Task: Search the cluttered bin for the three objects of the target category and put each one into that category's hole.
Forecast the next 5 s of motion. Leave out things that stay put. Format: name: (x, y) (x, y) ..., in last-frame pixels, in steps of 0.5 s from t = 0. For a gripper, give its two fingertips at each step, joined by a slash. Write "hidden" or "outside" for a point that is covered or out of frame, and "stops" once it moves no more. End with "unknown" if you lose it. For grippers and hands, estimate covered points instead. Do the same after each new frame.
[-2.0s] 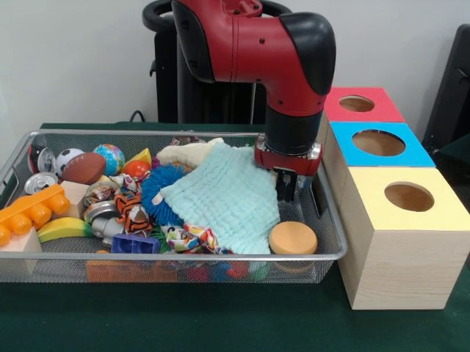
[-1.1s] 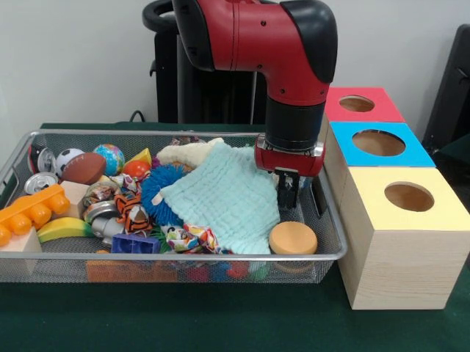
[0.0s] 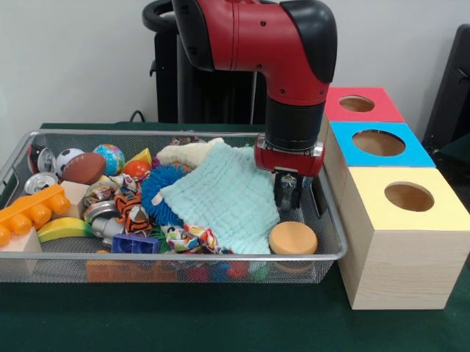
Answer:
gripper: (286, 205)/(280, 204) (289, 207)/(264, 203) (284, 208)/(260, 205) (277, 209)/(253, 206) (274, 208)/(250, 206) (287, 206)/(263, 205) (299, 198)/(275, 197) (296, 199)/(272, 198) (291, 204)/(268, 203) (289, 205)/(278, 204) (289, 204)/(278, 203)

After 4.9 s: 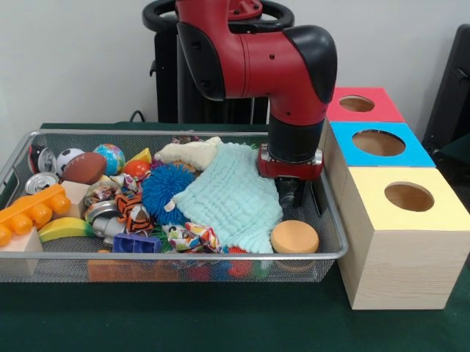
crushed clear plastic bottle: (289, 186) (285, 166) (281, 148) (286, 134) (318, 108) (365, 86) (389, 96) (394, 115) (388, 128) (385, 131) (386, 131)
gripper: (289, 205)/(278, 204) (285, 188)/(276, 188) (283, 164)/(274, 163) (286, 156)/(276, 155) (312, 134)/(302, 133) (368, 106)/(357, 105) (393, 111)/(382, 110) (402, 139)/(391, 139) (390, 147)/(380, 147) (391, 152)/(381, 151) (394, 151)/(366, 150)

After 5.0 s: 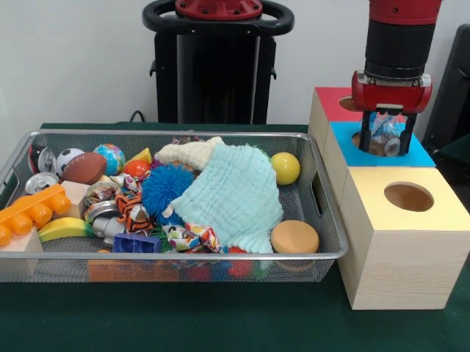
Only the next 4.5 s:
crushed clear plastic bottle: (386, 131) (384, 132) (381, 130) (369, 134) hidden hidden hidden hidden hidden hidden
gripper: (394, 151)/(366, 150) (394, 151)/(366, 149) (391, 142)/(364, 140) (375, 118)/(347, 115) (362, 114)/(333, 110) (360, 122)/(332, 118) (358, 134)/(328, 130) (332, 108)/(296, 101) (327, 108)/(283, 100) (345, 144)/(297, 136)

